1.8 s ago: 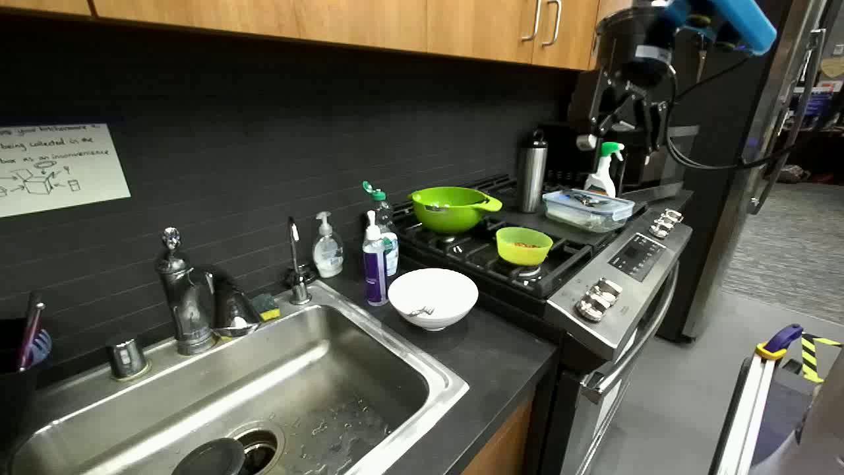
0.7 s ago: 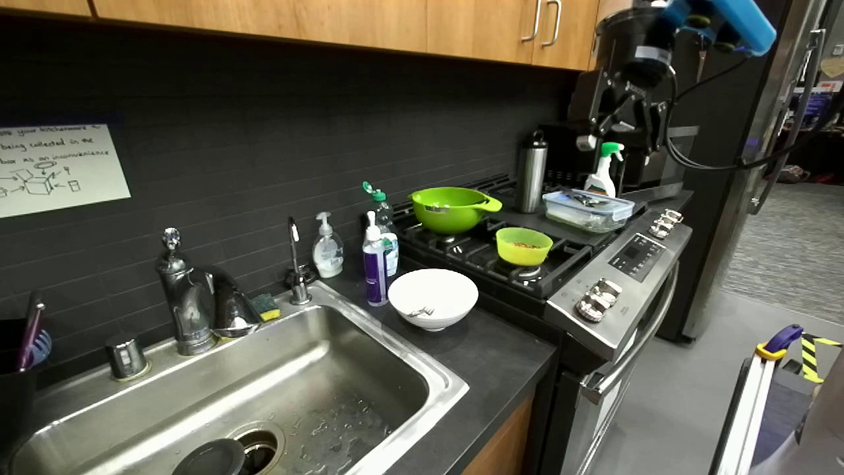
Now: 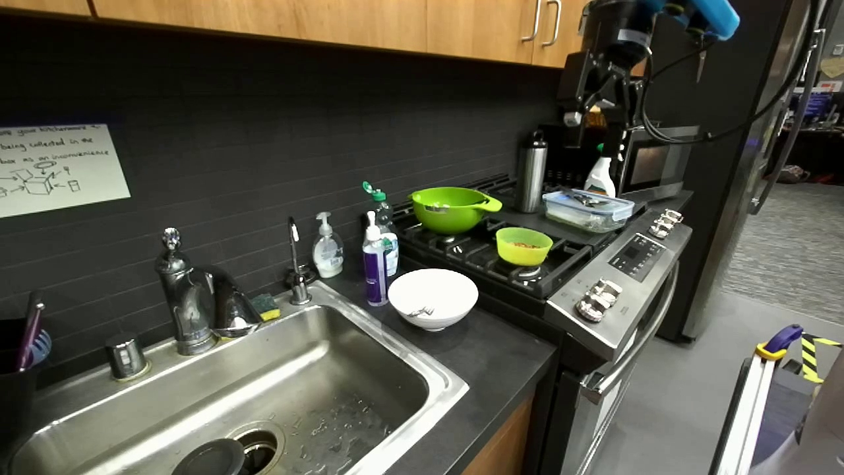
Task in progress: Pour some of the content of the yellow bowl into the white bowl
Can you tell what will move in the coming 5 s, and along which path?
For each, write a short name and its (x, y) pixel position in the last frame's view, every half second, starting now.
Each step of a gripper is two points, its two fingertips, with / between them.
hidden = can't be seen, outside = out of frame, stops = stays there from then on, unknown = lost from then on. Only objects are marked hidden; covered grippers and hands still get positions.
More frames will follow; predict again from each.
gripper: (607, 158)/(573, 149) (589, 155)/(563, 150) (573, 164)/(549, 162) (575, 175)/(552, 175) (575, 184)/(554, 186) (574, 191)/(554, 196) (573, 200)/(555, 207) stops

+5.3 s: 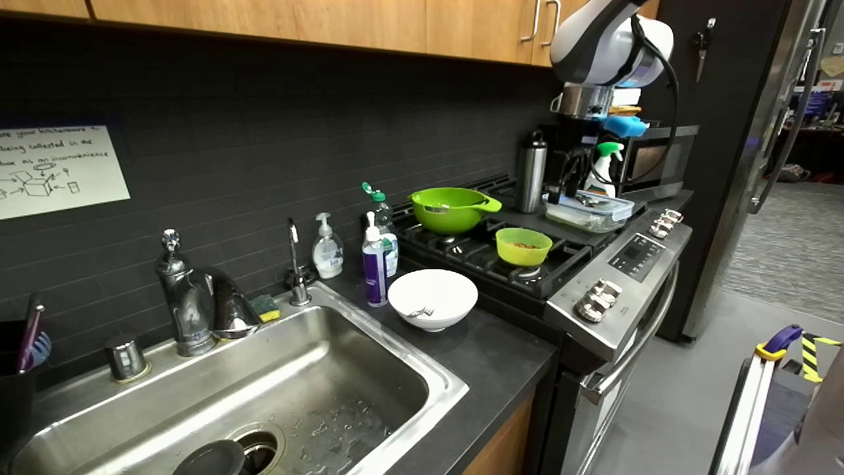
gripper: (569, 197)/(554, 204) (569, 197)/(554, 204) (571, 201)/(556, 208) (562, 209)/(547, 217) (545, 213)/(531, 223) (540, 217)/(525, 227) (535, 222)/(519, 231) (538, 224)/(521, 234) (542, 230)/(525, 239) (540, 239)/(530, 244) (534, 242)/(532, 243)

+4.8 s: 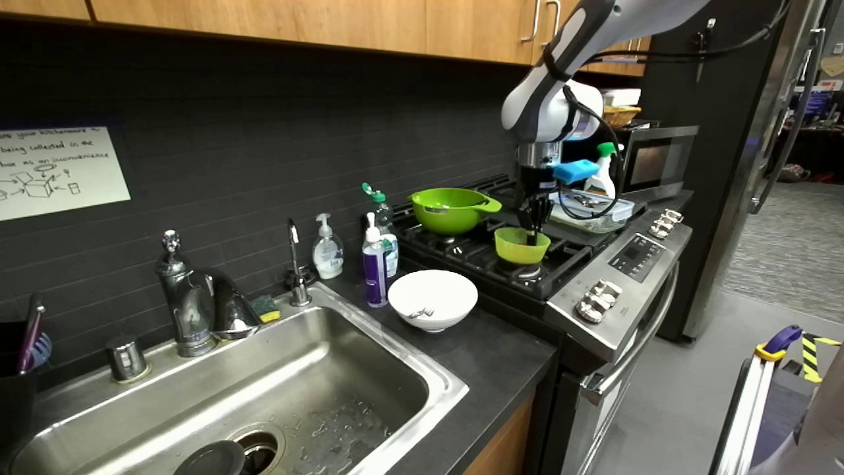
small yellow-green bowl: (522, 245) (520, 244) (516, 243) (502, 243) (491, 245) (491, 247) (486, 247) (481, 247) (476, 246) stops
gripper: (536, 243)/(532, 244) (532, 241)/(531, 241) (530, 238)/(529, 239) (516, 236)/(515, 237) (505, 238)/(504, 238) (505, 239)/(504, 239) (501, 240)/(501, 240) (495, 240)/(495, 241) (490, 236)/(489, 237) (486, 233)/(485, 234) (485, 231)/(484, 232)

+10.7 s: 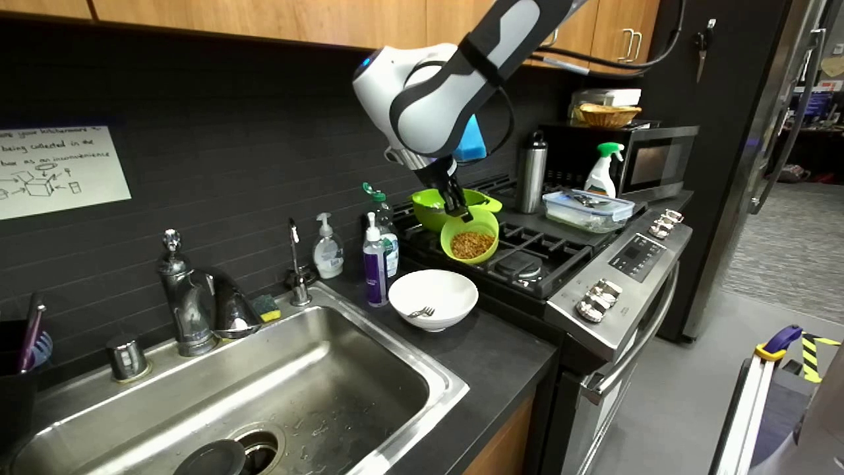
small yellow-green bowl: (470, 236) (471, 232) (470, 229) (467, 228) (464, 227) (464, 226) (463, 226) (461, 222) stops
gripper: (469, 217)/(469, 218) (469, 212)/(469, 213) (465, 209)/(466, 210) (462, 205)/(462, 206) (457, 208)/(457, 209) (457, 205)/(458, 206) (455, 204)/(456, 205) (453, 199)/(453, 201) stops

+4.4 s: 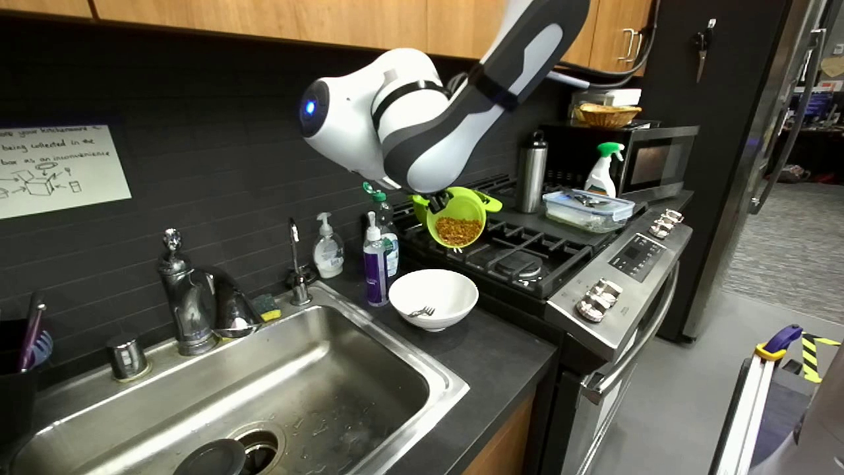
gripper: (448, 195)/(448, 196) (449, 195)/(449, 196) (448, 191)/(449, 192) (446, 190)/(447, 191) (445, 190)/(445, 191) (444, 189)/(445, 191) (443, 189)/(444, 191) (443, 189)/(444, 190) (446, 187)/(447, 189) (455, 190)/(455, 192) (467, 200)/(467, 202)

